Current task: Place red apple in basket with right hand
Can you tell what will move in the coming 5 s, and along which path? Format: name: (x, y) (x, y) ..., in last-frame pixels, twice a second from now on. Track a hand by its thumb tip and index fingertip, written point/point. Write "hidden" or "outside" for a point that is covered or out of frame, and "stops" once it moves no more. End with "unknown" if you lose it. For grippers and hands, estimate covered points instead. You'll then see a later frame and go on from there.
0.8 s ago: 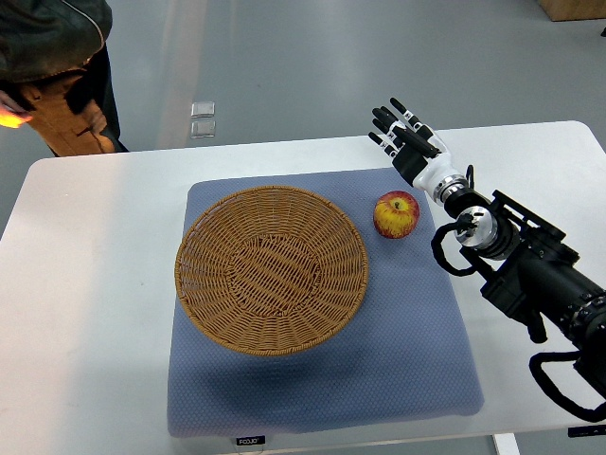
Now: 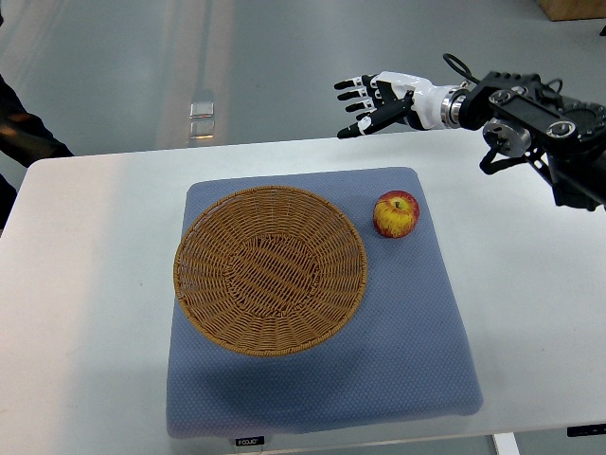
red-yellow apple: (396, 214) (396, 215) (396, 215) (396, 210) (400, 184) (368, 148) (311, 178) (272, 219) (268, 244) (265, 258) (269, 263)
black and white robot hand: (340, 135)/(335, 86) (366, 169)/(349, 126) (392, 204)/(364, 165) (413, 226)/(376, 192) (414, 201)/(383, 167) (388, 165)/(347, 132) (333, 195)/(288, 162) (292, 235)/(249, 203) (286, 260)/(247, 227) (283, 276)/(244, 242) (296, 266)/(254, 238)

